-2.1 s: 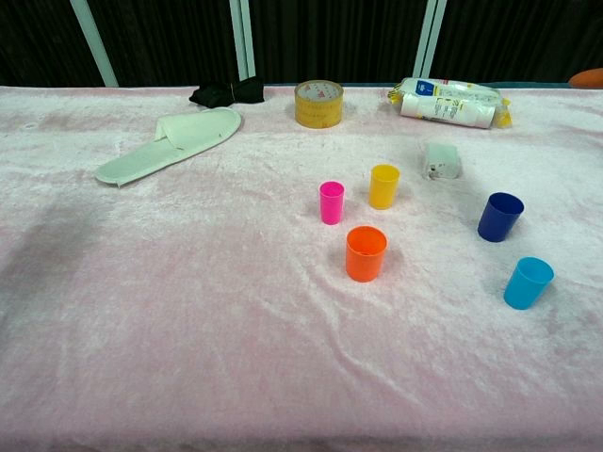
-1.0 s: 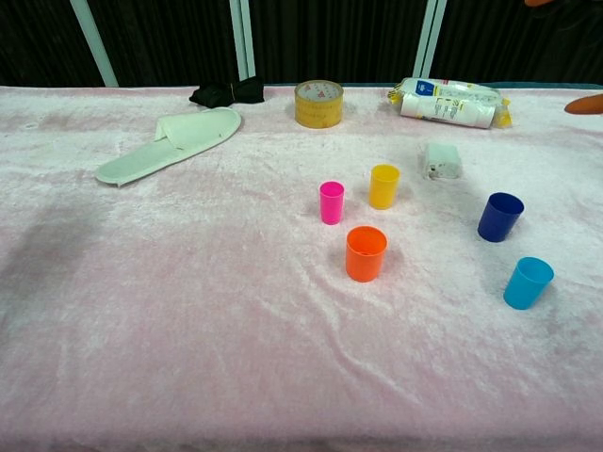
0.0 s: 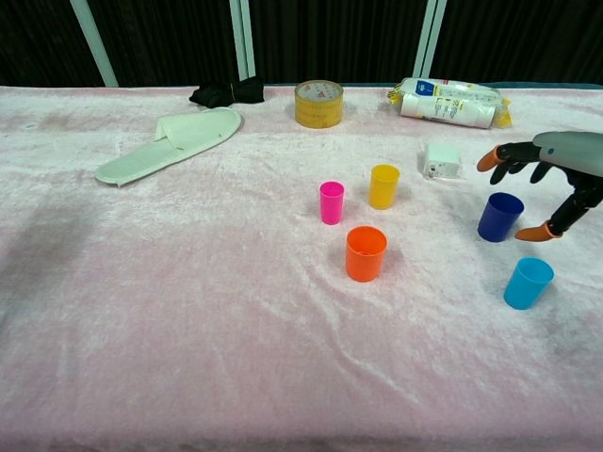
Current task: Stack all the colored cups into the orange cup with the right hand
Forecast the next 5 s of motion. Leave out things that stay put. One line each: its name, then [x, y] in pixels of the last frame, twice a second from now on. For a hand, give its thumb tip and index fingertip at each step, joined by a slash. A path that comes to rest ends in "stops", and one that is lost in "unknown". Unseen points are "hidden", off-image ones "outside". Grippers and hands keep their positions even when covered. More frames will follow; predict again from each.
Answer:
dark blue cup: [500, 218] [500, 218] [497, 213] [474, 186] [411, 177] [382, 208] [381, 224] [373, 232] [374, 253] stops
robot hand with orange fingertips: [516, 235]/[480, 168] [507, 231]/[480, 186] [497, 224]/[481, 196] [476, 197]/[459, 169] [413, 191]/[392, 160] [383, 223]/[364, 192] [382, 241]/[363, 209] [376, 247]/[356, 217] [399, 242]/[359, 180] [403, 181]/[374, 125] [391, 187]/[369, 142]

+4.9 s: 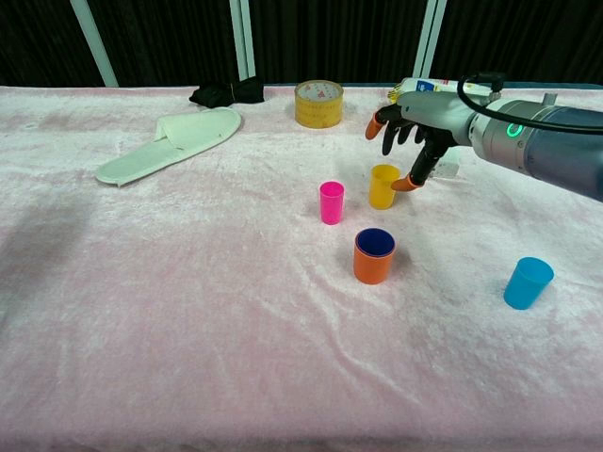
yellow cup: [383, 186] [383, 186] [379, 180] [384, 158] [381, 179] [373, 211] [379, 225] [386, 237] [377, 250] stops
robot hand with orange fingertips: [392, 186]/[368, 137] [387, 191]/[372, 165] [382, 185]/[371, 164] [390, 164]/[373, 139] [391, 187]/[367, 160] [383, 219]/[360, 192] [388, 234]/[366, 207] [400, 245]/[373, 214] [458, 235]/[419, 180] [535, 293]/[488, 225] [542, 309]/[505, 257]

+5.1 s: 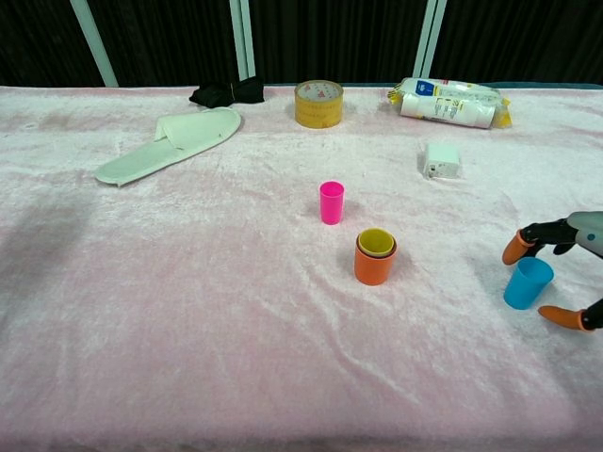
light blue cup: [528, 283] [528, 288] [497, 230] [409, 190] [383, 211] [375, 228] [371, 244] stops
robot hand with orange fingertips: [540, 310]/[506, 262] [525, 302]/[508, 274] [493, 243]/[477, 217] [405, 202]/[389, 179] [380, 221]/[365, 200] [376, 240]/[351, 208] [377, 235]/[340, 183] [362, 201]/[333, 144] [338, 198]/[315, 150] [327, 206]/[307, 170] [326, 211]/[312, 185]

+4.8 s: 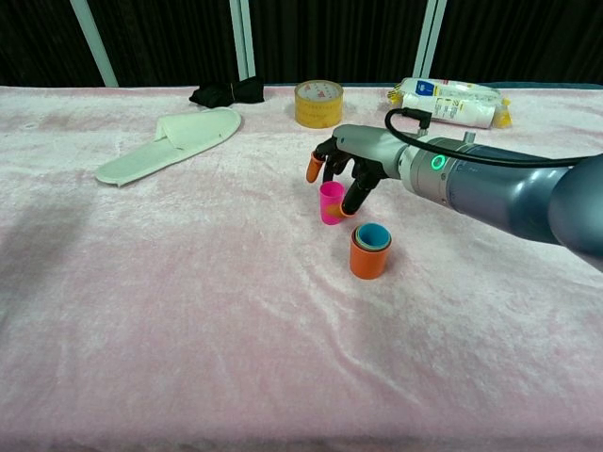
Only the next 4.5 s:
pink cup: [332, 202] [333, 205] [334, 199] [352, 153] [389, 177] [389, 198] [380, 212] [373, 228] [371, 243] [371, 246]
robot hand with orange fingertips: [326, 210]/[310, 180] [325, 212]/[316, 193] [325, 206]/[320, 194] [343, 161]/[336, 148] [381, 187]/[369, 171] [381, 209]/[369, 192] [372, 224]/[361, 207] [368, 230]/[352, 209] [375, 222]/[351, 189] outside

